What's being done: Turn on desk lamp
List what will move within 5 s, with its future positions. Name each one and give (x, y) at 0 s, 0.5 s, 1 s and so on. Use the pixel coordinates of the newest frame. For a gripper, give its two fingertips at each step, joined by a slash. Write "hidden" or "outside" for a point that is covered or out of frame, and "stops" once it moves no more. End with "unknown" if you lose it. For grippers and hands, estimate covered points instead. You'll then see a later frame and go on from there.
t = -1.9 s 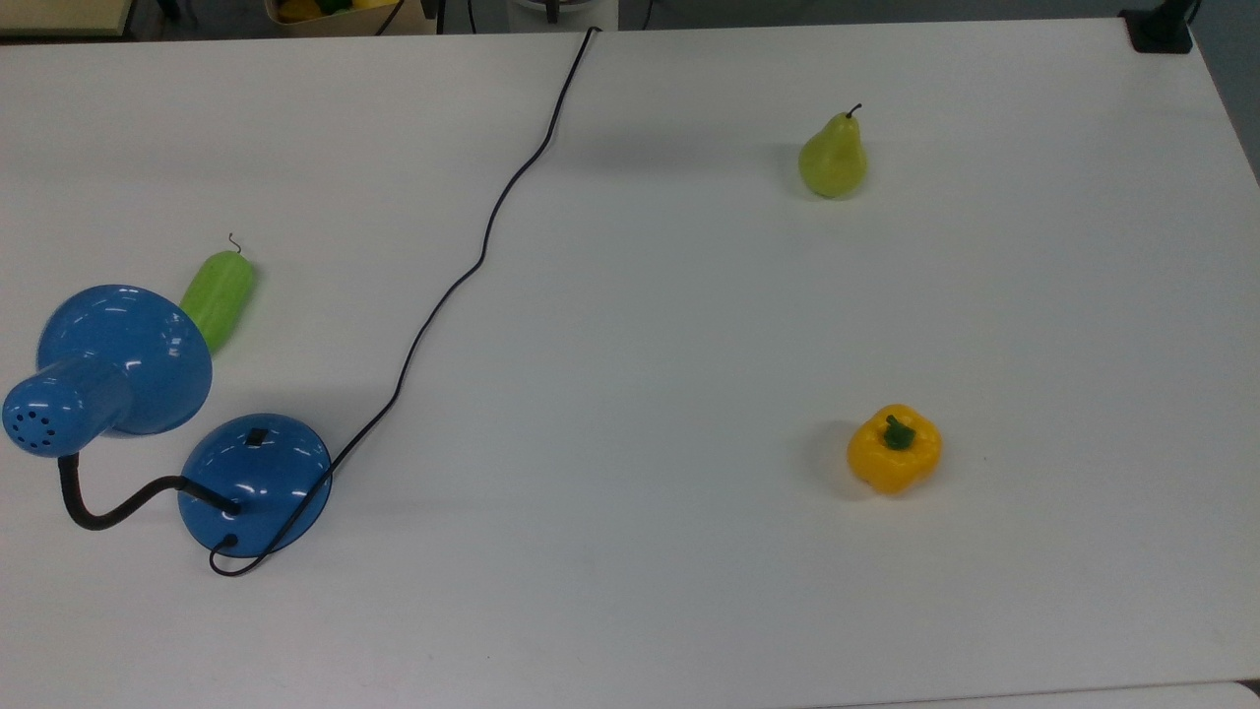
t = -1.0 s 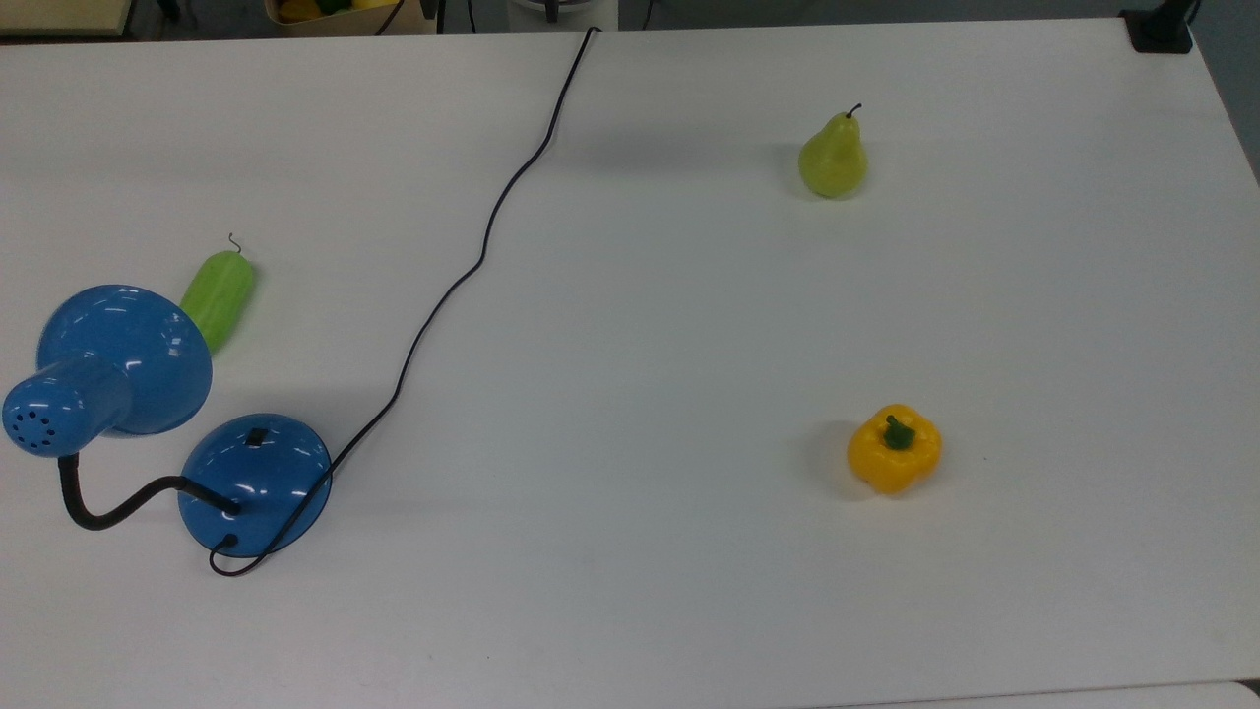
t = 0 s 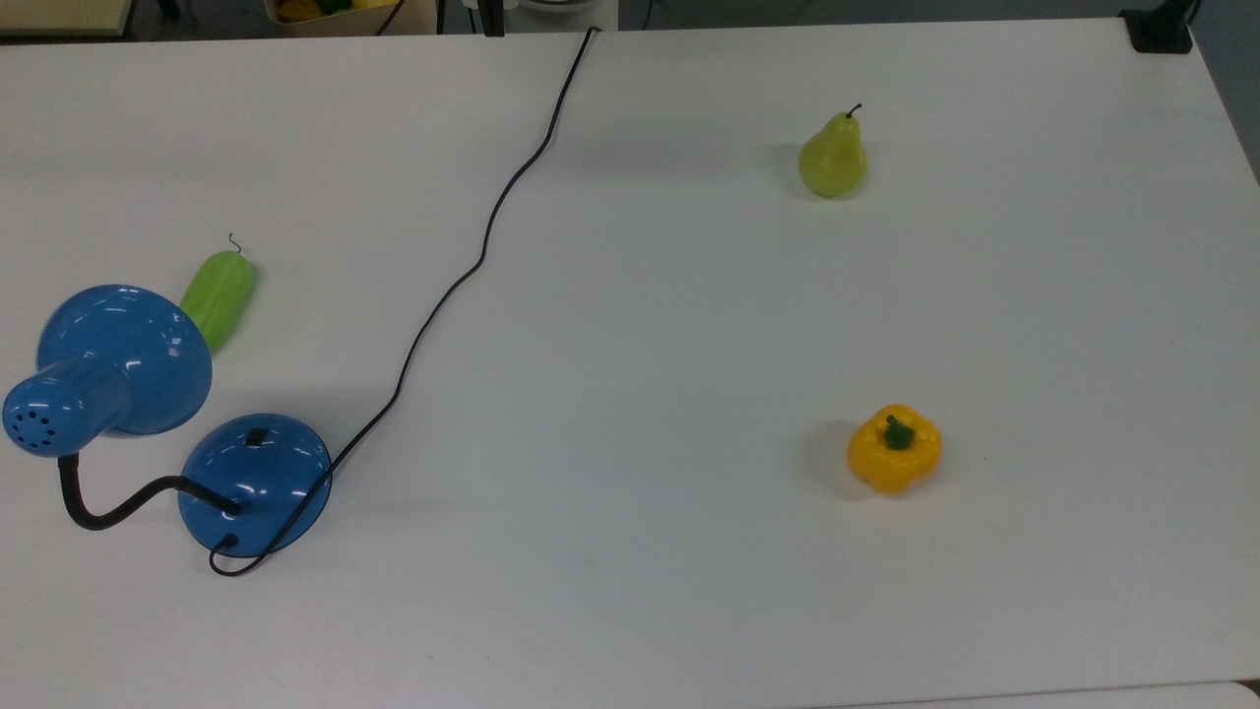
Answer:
gripper: (491, 32)/(499, 32) (490, 36)/(495, 36) (436, 116)/(440, 116) (388, 202)/(390, 203) (307, 300)/(309, 301) (250, 345)/(252, 346) (218, 382)/(220, 383) (226, 405)/(228, 406) (233, 428)/(235, 428) (253, 438)/(253, 439) (252, 438)/(253, 439)

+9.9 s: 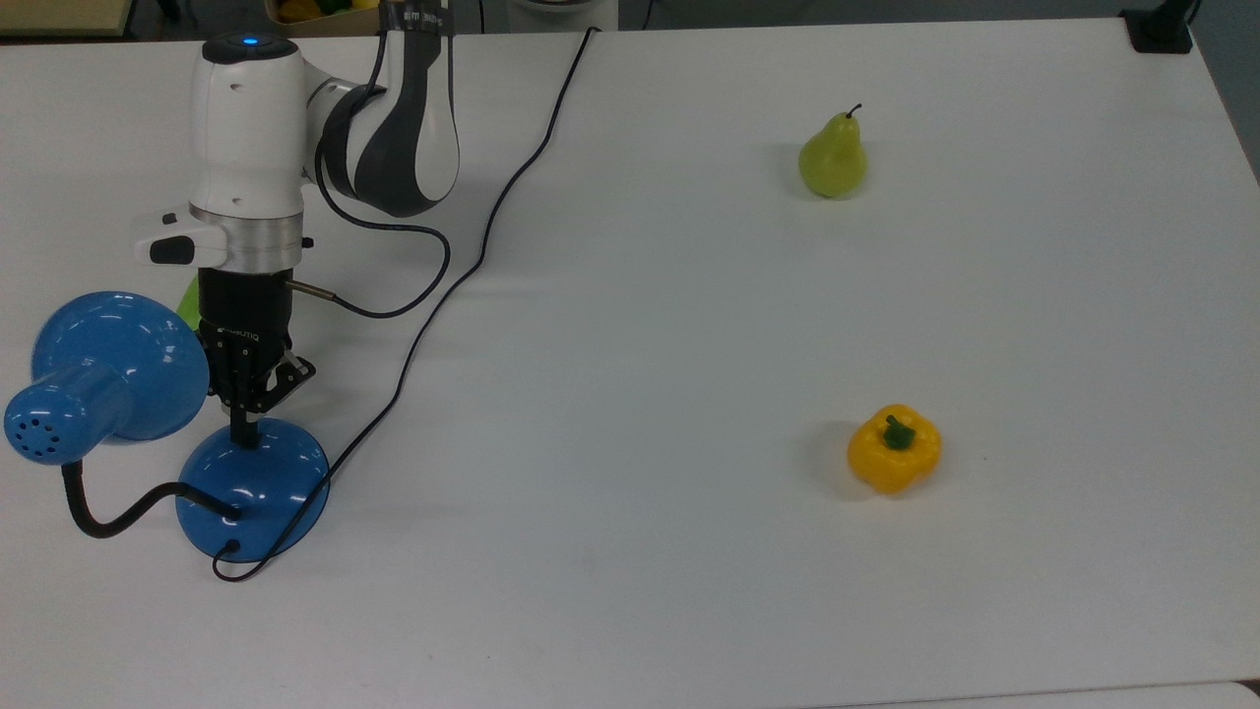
gripper: (243, 438)/(244, 438) (238, 440)/(239, 441) (239, 443)/(240, 443) (240, 444)/(241, 444) (241, 446)/(242, 446) (241, 436)/(242, 437) (315, 319)/(351, 326) (336, 97)/(429, 102) outside outside (435, 29)/(545, 24)

